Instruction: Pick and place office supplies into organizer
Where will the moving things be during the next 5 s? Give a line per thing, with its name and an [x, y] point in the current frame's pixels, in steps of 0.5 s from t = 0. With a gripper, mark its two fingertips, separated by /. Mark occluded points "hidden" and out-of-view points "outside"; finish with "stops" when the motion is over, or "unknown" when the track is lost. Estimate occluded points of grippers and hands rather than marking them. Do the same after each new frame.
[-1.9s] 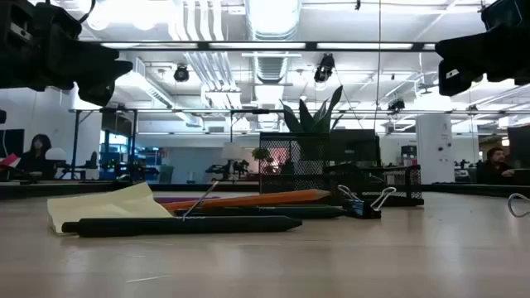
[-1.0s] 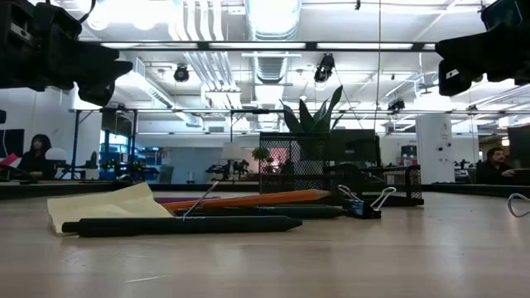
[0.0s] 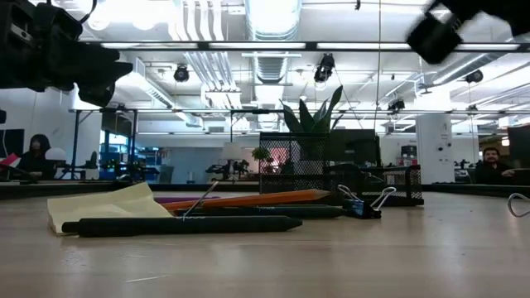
robot's right gripper: outside [418, 86]/[418, 86] [480, 93]/[467, 103] outside outside/[528, 176] outside/[503, 159] outside/[501, 156] outside/[500, 156] outside/[500, 156] outside/[500, 157] outside

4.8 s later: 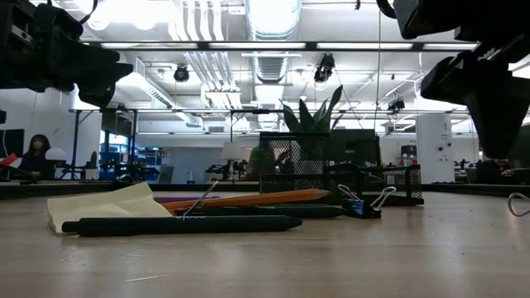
binder clip with silver handles: [522, 205] [522, 205] [522, 205] [522, 205] [521, 205] [519, 205] [466, 177] [402, 141] [306, 143] [282, 165] [283, 172]
robot's right gripper: outside/[503, 157] outside outside outside outside outside [528, 206]/[528, 206] [402, 152]/[402, 152] [315, 149]/[316, 149] [285, 174]/[287, 175] [298, 155]/[310, 157]

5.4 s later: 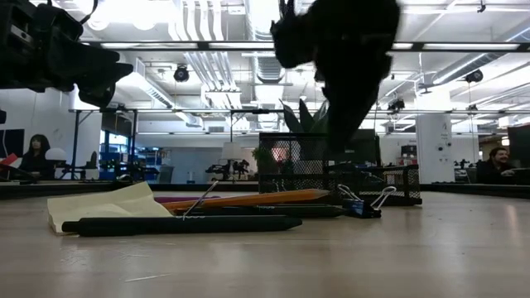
black binder clip: [365, 205] [365, 205] [365, 205] [365, 205] [367, 204] [374, 200] [367, 180] [339, 153] [318, 160] [297, 167] [291, 187]
robot's right gripper: [337, 148]/[338, 152] [343, 172]/[341, 169] [344, 186]/[343, 182] [344, 202]/[343, 194] [351, 208]/[350, 204] [356, 208]/[356, 206] [360, 184]/[360, 184] [304, 129]/[304, 129] [283, 131]/[283, 131] [287, 159]/[287, 159] [272, 142]/[280, 144]

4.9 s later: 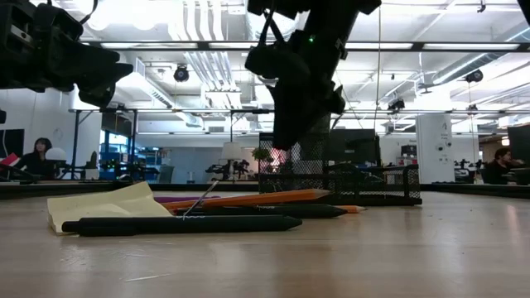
black binder clip: [190, 206] [190, 206] [190, 206] [190, 206] [190, 206] [182, 203] [176, 156] [260, 121] [288, 143] [309, 164] [308, 175]
robot's right gripper: [275, 147]/[282, 148] [276, 106]/[273, 113] [252, 152]/[225, 137] [220, 185]/[195, 168] [213, 199]/[201, 191] [203, 190]/[201, 188] [190, 140]/[190, 140] [270, 107]/[270, 106] [312, 121]/[312, 121] [312, 152]/[312, 152] [310, 159]/[310, 159]

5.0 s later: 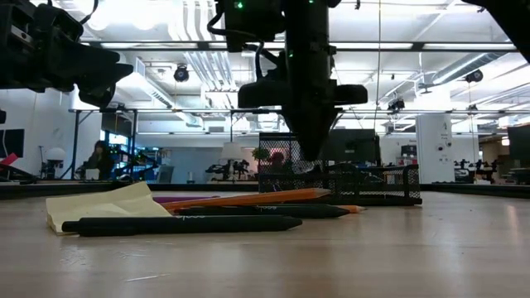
black binder clip: [308, 175] [307, 180] [307, 185] stops
purple-handled scissors: [199, 202] [199, 202] [199, 202] [199, 202] [199, 202] [199, 202] [200, 202] [201, 202] [201, 202] [199, 201] [195, 110]
robot's right gripper: [310, 159]/[310, 159] [278, 149]/[287, 147] [209, 148]/[223, 154] [195, 172]/[218, 178] [170, 163]/[191, 165] [160, 185]/[174, 181] [167, 194]/[178, 191] [175, 207]/[185, 204] [184, 213]/[191, 212] [173, 198]/[178, 198] [181, 106]/[187, 106]

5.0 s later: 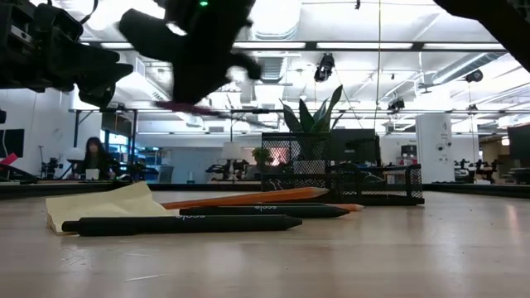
purple-handled scissors: [195, 110] [262, 50] [273, 77] [278, 86] [280, 91] [279, 101] [279, 112] [283, 127] [279, 136] stops
robot's right gripper: [181, 106]/[187, 106] [246, 31]/[252, 30] [256, 45]/[262, 43] [263, 75]/[269, 74] [260, 61]/[266, 60] [264, 65]/[270, 64] [258, 85]/[263, 82] [250, 95]/[259, 90] [243, 86]/[259, 80] [249, 125]/[257, 120] [309, 131]/[303, 133]

